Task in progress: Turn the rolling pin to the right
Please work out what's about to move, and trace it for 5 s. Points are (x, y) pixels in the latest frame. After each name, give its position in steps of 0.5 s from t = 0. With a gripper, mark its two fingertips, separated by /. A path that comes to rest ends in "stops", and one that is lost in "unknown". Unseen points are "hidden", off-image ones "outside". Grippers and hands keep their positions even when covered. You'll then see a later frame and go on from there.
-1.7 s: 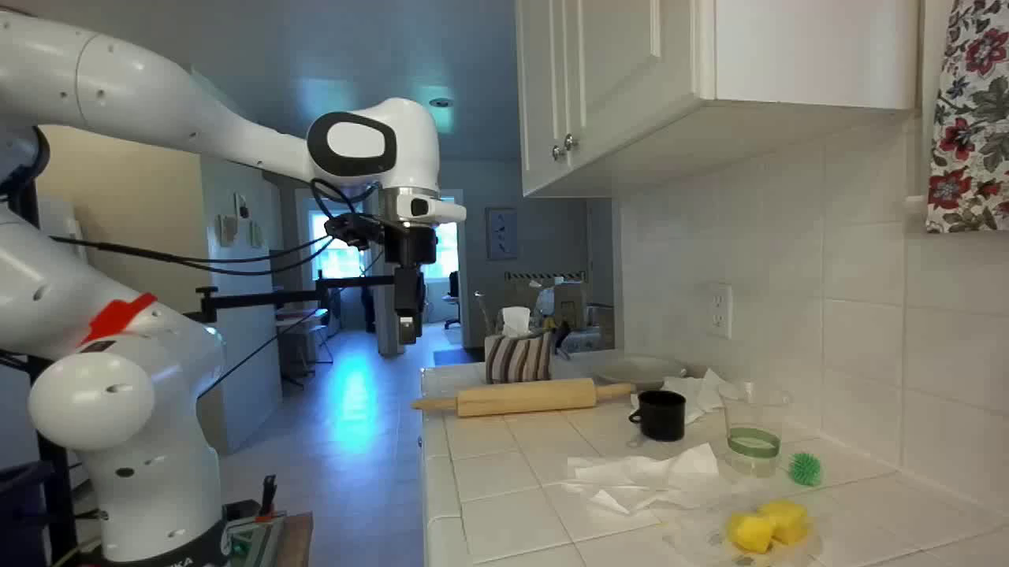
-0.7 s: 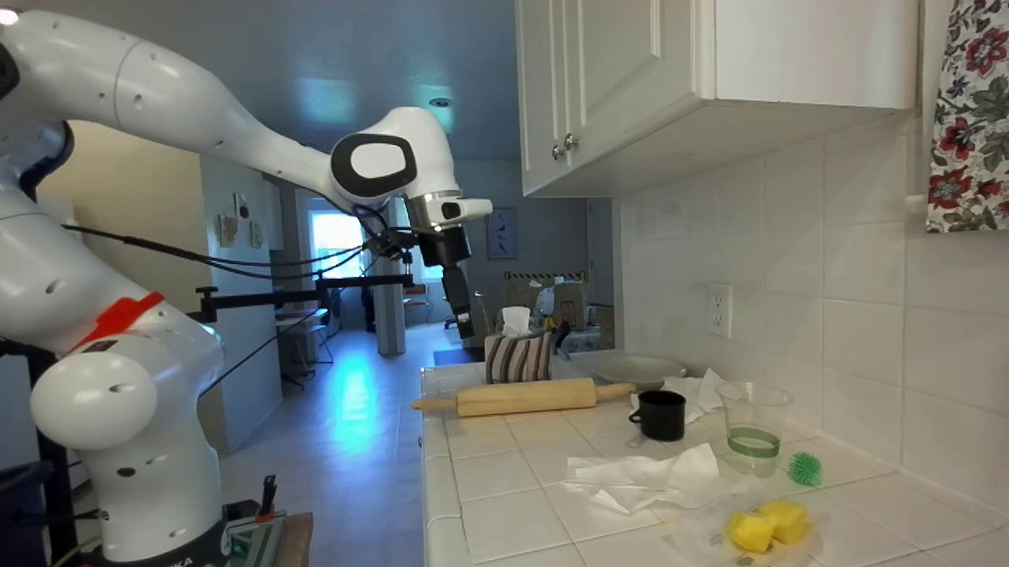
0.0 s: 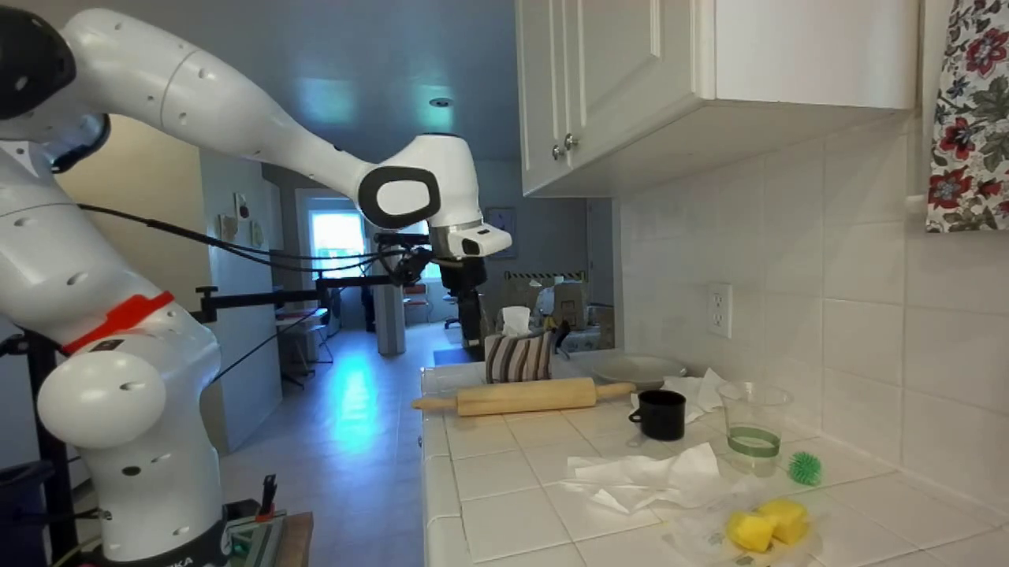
gripper: (478, 356)/(477, 336) (466, 376)/(466, 353) (463, 386)/(461, 364) (474, 393)/(467, 374) (501, 393)/(486, 376) (519, 390)/(501, 373) (535, 389)/(515, 373) (545, 393)/(525, 376) (548, 401)/(527, 383) (546, 402)/(529, 384) (542, 395)/(532, 380)

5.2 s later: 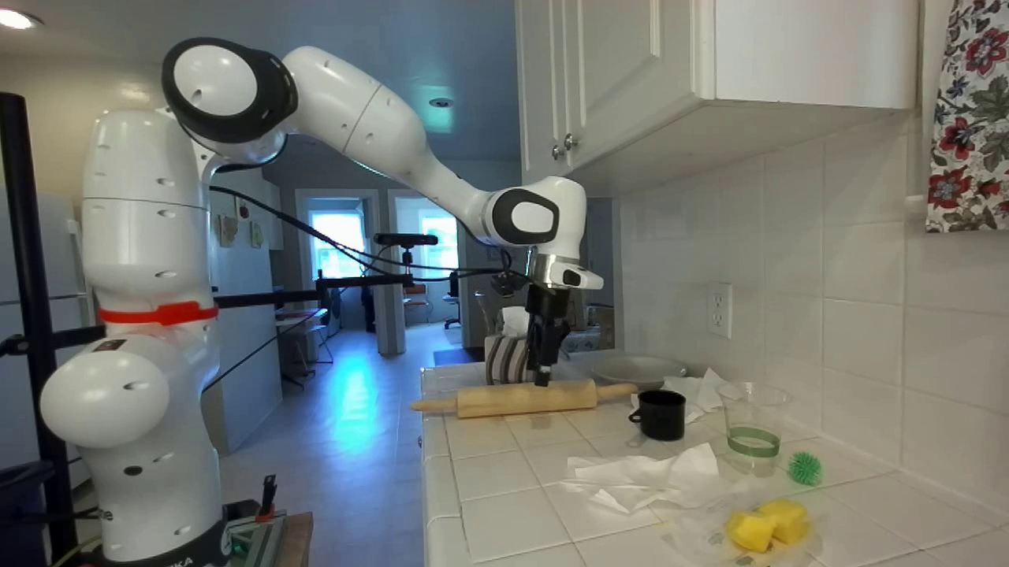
gripper: (543, 385)/(533, 371) (552, 379)/(538, 365) (564, 388)/(546, 374) (578, 386)/(556, 373) (575, 390)/(556, 376) (572, 386)/(562, 372) (564, 391)/(559, 378) (564, 391)/(562, 380) (562, 394)/(561, 384) (539, 404)/(544, 394) (529, 385)/(534, 377)

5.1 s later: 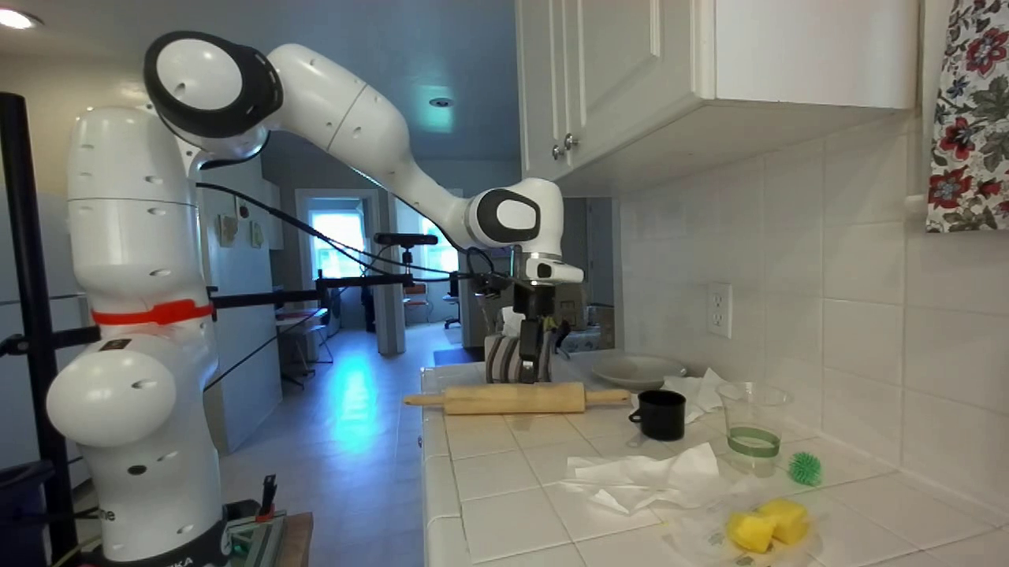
gripper: (530, 382)/(534, 375) (552, 380)/(547, 370) (570, 384)/(556, 371) (577, 387)/(560, 372) (571, 397)/(557, 381) (566, 400)/(554, 384) (561, 398)/(551, 384) (596, 385)/(584, 373) (609, 395)/(597, 381) (608, 406)/(598, 390) (606, 414)/(601, 404)

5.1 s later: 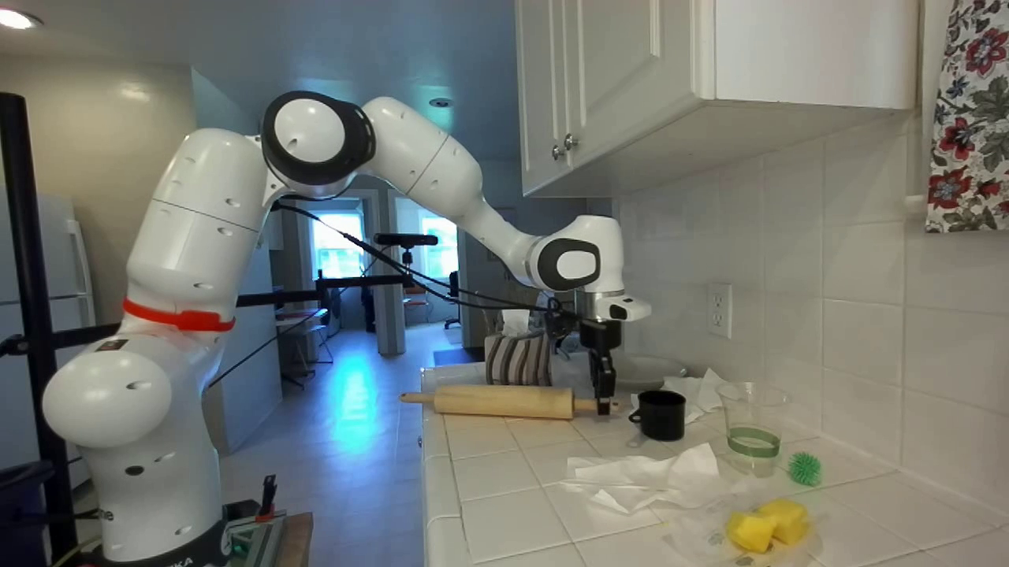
wooden rolling pin: (504, 402) (503, 405) (508, 394) (518, 382) (519, 383) (518, 388) (517, 392) (510, 400) (502, 407) (495, 414) (493, 418)
gripper: (605, 414)/(602, 407) (607, 410)/(604, 404) (608, 385)/(605, 380) (616, 358)/(614, 353) (617, 357)/(618, 352) (615, 370)/(619, 363) (596, 395)/(602, 386) (578, 417)/(587, 407) (568, 431)/(578, 421) (550, 448)/(562, 438) (530, 457)/(563, 432)

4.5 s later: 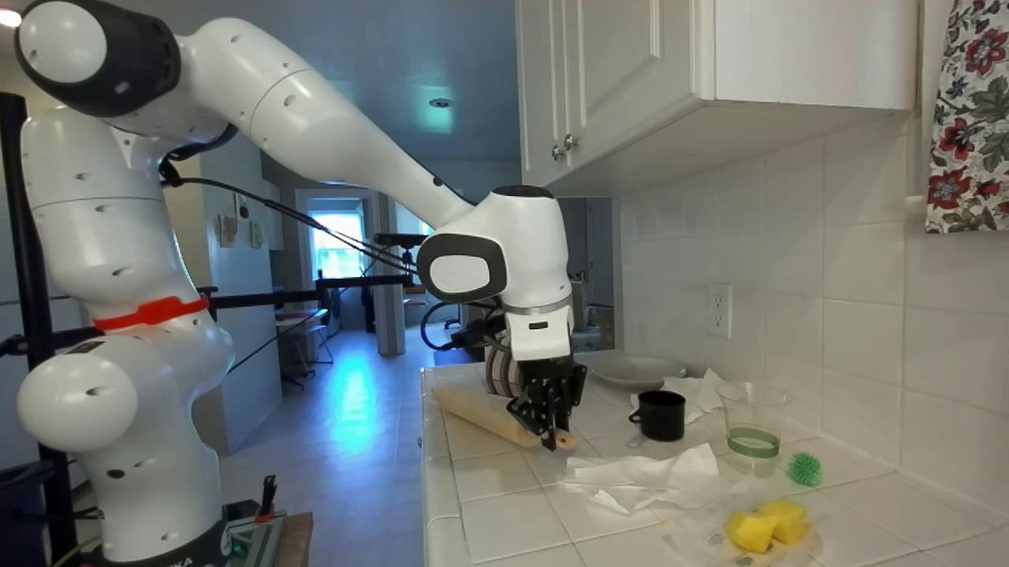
gripper: (551, 447)/(563, 437) (531, 457)/(563, 433) (523, 456)/(566, 425) (517, 458)/(557, 427) (536, 460)/(556, 443) (548, 459)/(558, 450) (542, 466)/(571, 441) (559, 465)/(578, 447) (563, 463)/(572, 454) stops

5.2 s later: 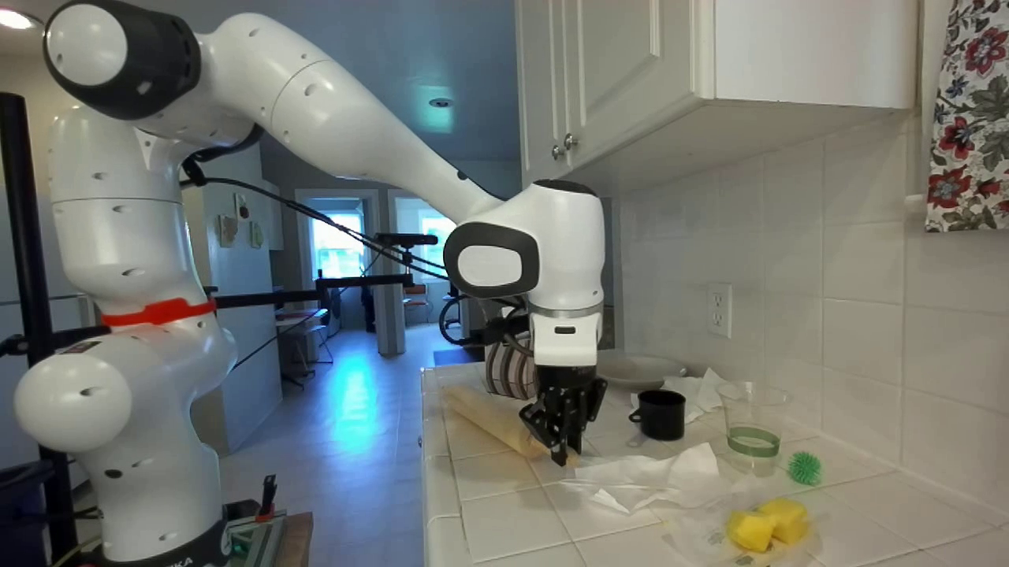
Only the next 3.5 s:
gripper: (560, 463)/(573, 455) (551, 468)/(566, 459) (543, 469)/(558, 460) (535, 471)/(564, 455) (526, 458)/(575, 428) (502, 424)/(540, 399) (490, 397)/(511, 376) (494, 380)/(496, 365)

